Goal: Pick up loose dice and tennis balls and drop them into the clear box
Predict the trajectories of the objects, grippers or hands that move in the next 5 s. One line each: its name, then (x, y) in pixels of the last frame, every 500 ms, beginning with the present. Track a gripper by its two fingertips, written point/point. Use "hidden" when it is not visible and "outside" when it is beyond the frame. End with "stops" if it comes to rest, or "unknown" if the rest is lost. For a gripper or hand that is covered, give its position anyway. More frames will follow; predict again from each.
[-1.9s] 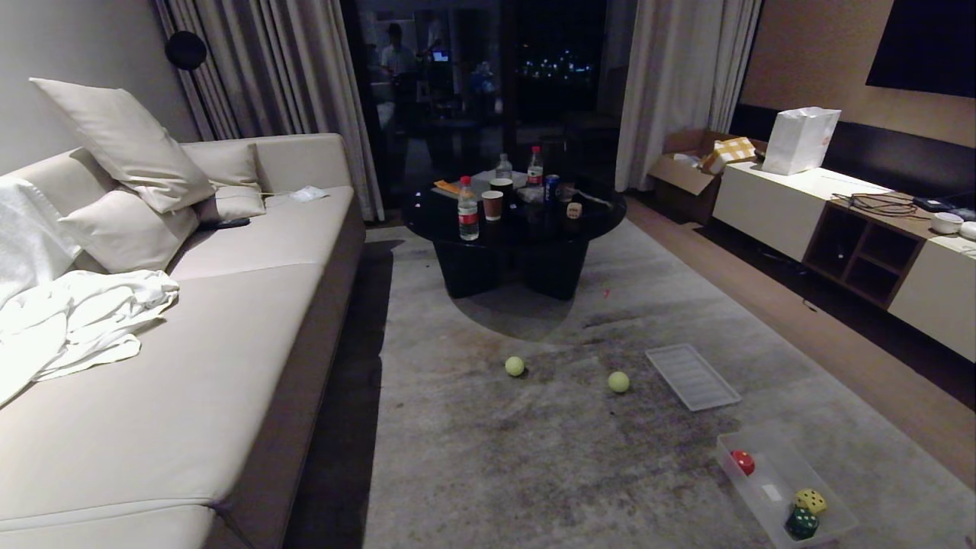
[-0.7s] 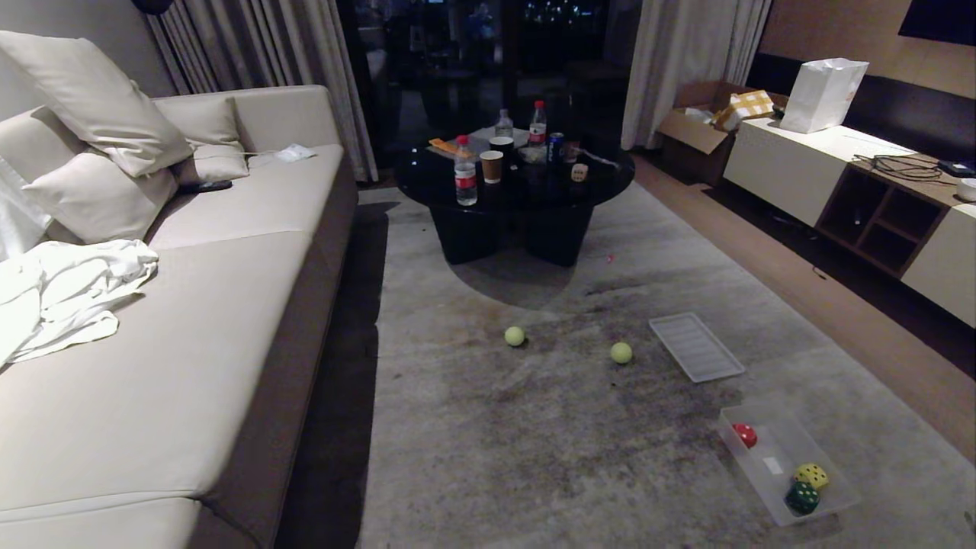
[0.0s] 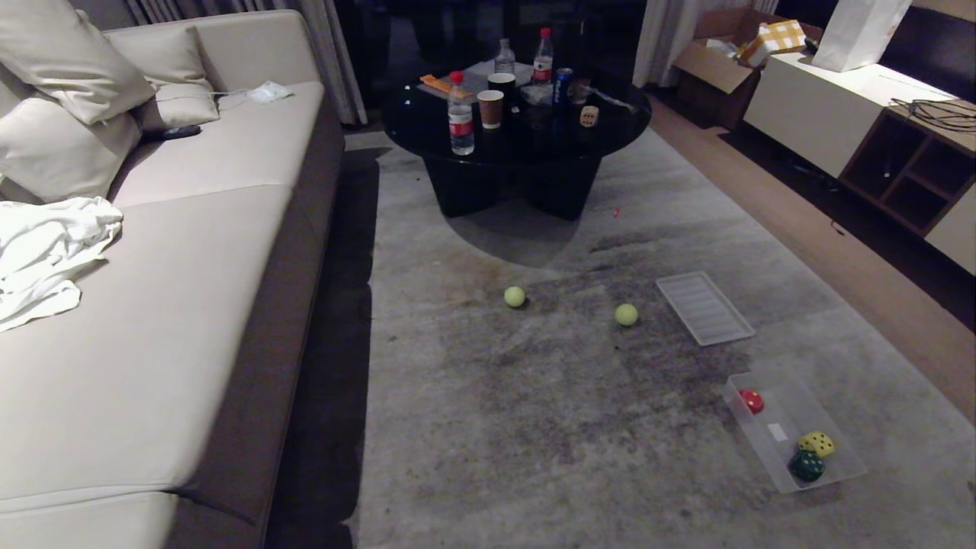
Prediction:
yellow-green tennis ball: (625, 314) (631, 288) (638, 262) (648, 234) (659, 204) (665, 193) stops

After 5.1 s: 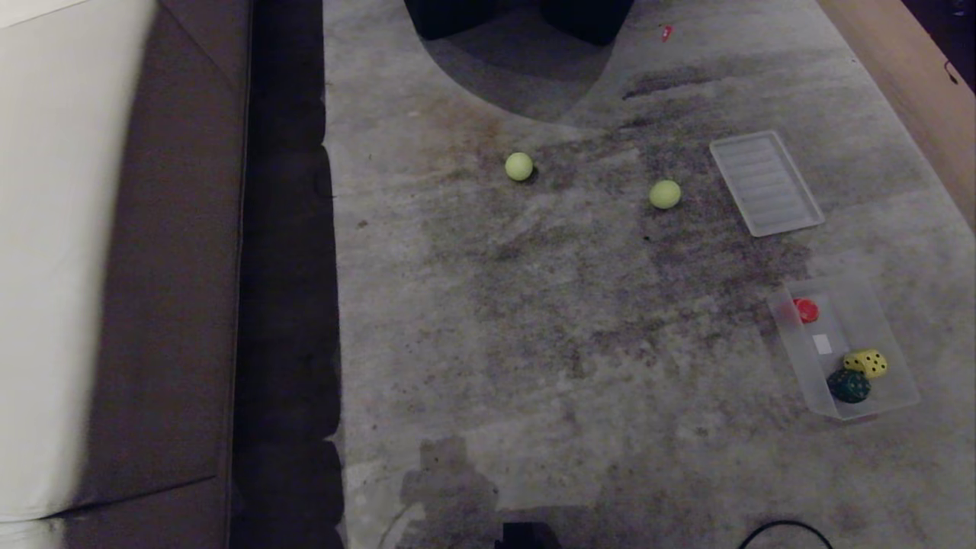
yellow-green tennis ball: (665, 195) (673, 230) (682, 269) (692, 312) (695, 322) (699, 317) (713, 299) (732, 279) (753, 259) (776, 244) (779, 242)

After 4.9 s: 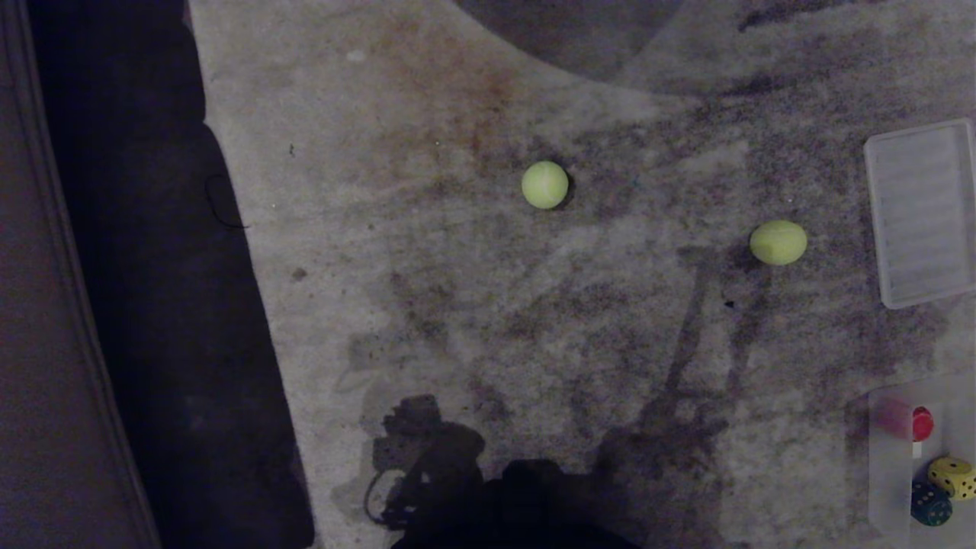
robot's right gripper: outside outside outside (892, 399)/(894, 399) (813, 310)/(814, 310) (796, 292)/(820, 303) (773, 273)/(818, 293) (755, 258)/(805, 278) (749, 251)/(803, 267) (743, 239)/(797, 255) (752, 240)/(783, 248)

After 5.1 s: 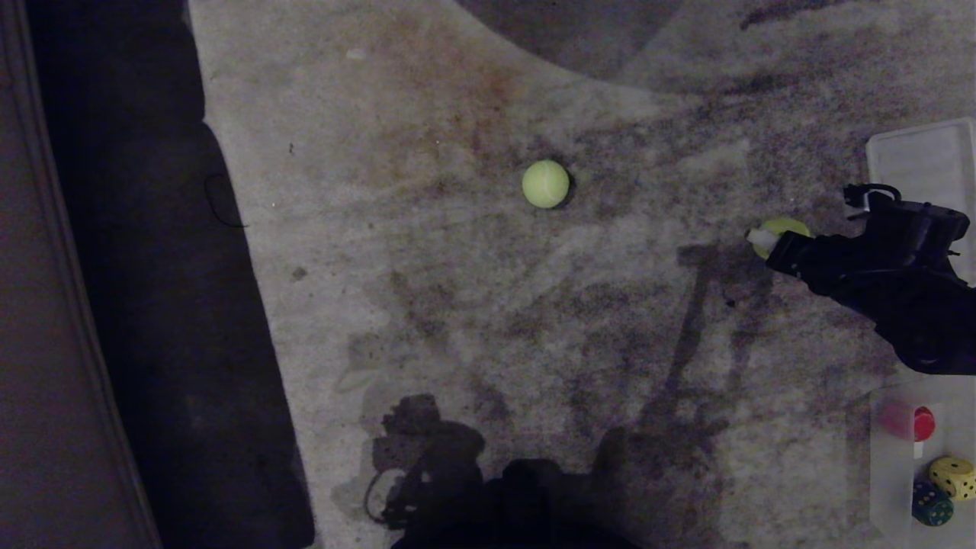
yellow-green tennis ball: (782, 239) (812, 289) (882, 386) (967, 499) hidden hidden hidden hidden hidden hidden hidden
robot's right gripper: (752, 240)/(783, 248) (772, 294)/(807, 298) (831, 347)/(874, 349) (943, 522)/outside outside outside outside stops

